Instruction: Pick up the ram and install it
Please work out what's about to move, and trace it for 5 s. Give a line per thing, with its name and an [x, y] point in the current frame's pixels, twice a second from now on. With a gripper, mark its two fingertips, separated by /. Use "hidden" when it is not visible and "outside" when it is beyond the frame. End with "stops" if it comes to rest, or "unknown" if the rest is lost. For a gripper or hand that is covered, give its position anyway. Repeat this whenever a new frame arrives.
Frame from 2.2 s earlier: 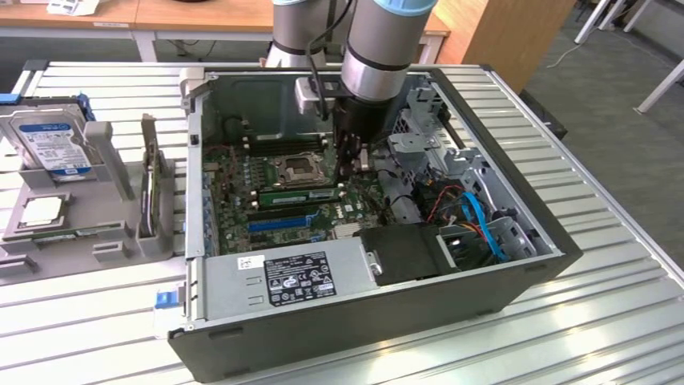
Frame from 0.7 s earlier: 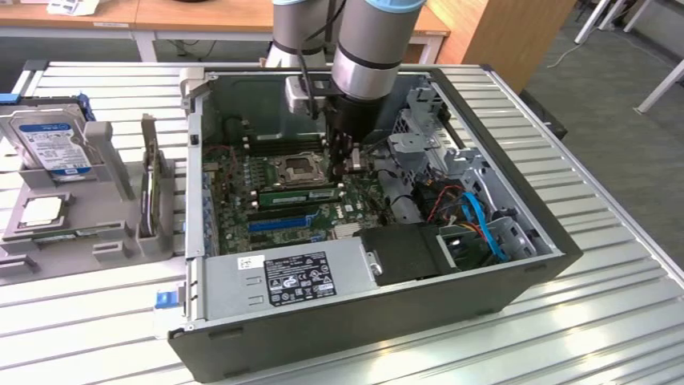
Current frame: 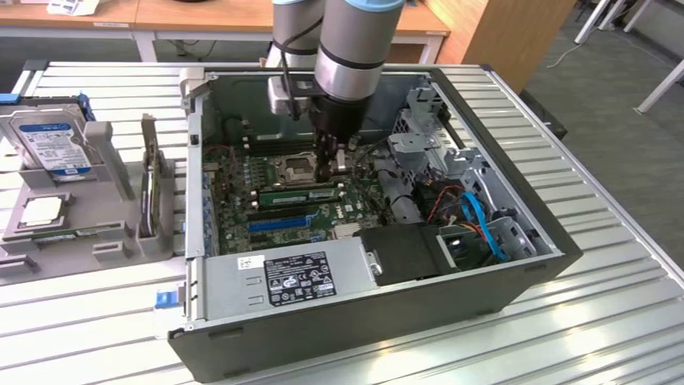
black robot gripper: [321, 182]/[323, 179] [311, 183]/[314, 179] [303, 184]/[306, 180] [296, 185]/[298, 182] [295, 185]/[297, 182] [293, 186]/[295, 182] [291, 186]/[294, 183] stops

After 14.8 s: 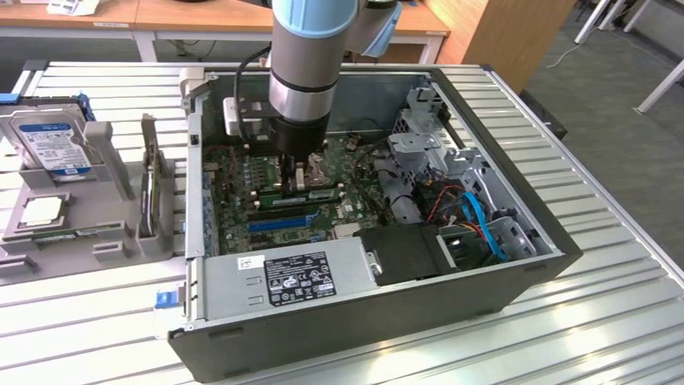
black robot gripper: [289, 196]/[291, 192] [289, 196]/[291, 192] [289, 195]/[291, 192] [289, 192]/[291, 189] [289, 189]/[291, 186] [289, 185]/[291, 181] [290, 180]/[292, 176] [290, 174]/[292, 171] [290, 168]/[292, 165] [291, 163]/[293, 160] [291, 159]/[293, 156]

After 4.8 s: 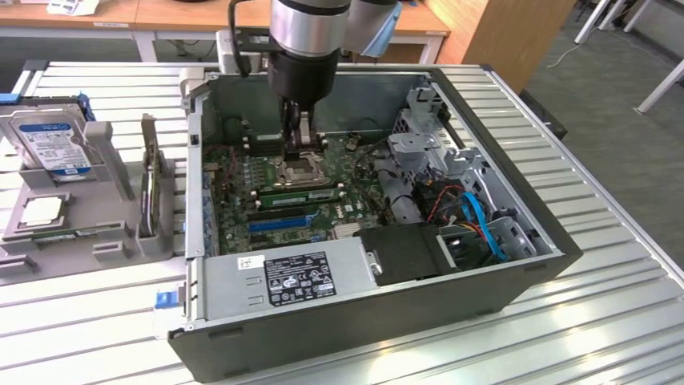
black robot gripper: [291, 160]/[293, 157] [291, 156]/[294, 153] [292, 154]/[295, 151] [294, 153]/[296, 150] [296, 153]/[298, 150] [298, 152]/[300, 149] [299, 152]/[301, 149] [304, 151]/[306, 148] [309, 151]/[311, 148] [313, 151]/[315, 148] [317, 151]/[319, 148]

